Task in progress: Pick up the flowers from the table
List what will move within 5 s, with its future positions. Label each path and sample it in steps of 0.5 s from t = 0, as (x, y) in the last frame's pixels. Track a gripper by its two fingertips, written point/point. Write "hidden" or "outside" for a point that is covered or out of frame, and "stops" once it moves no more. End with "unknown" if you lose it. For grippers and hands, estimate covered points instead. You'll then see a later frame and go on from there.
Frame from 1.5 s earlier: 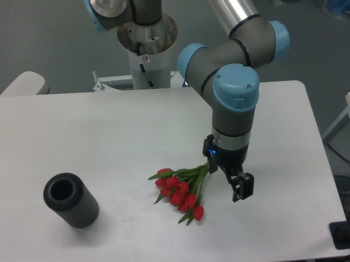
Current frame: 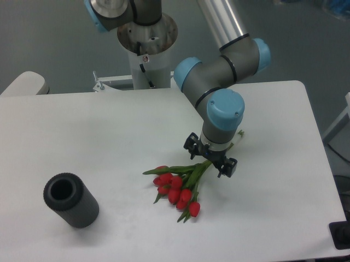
red tulip bouquet: (189, 180) (189, 180) (189, 180) (189, 180) (189, 180) (189, 181) (183, 187) (149, 199) (94, 198) (72, 192) (75, 191)
gripper: (220, 174)/(195, 158) (212, 172)/(186, 158) (206, 178)/(182, 162) (204, 178)/(182, 161) (204, 180)/(182, 163) (198, 179)/(188, 171) (202, 184)/(193, 177) (178, 202)/(167, 193) (112, 208)/(101, 196) (96, 203)/(84, 190) (101, 203)/(88, 190)

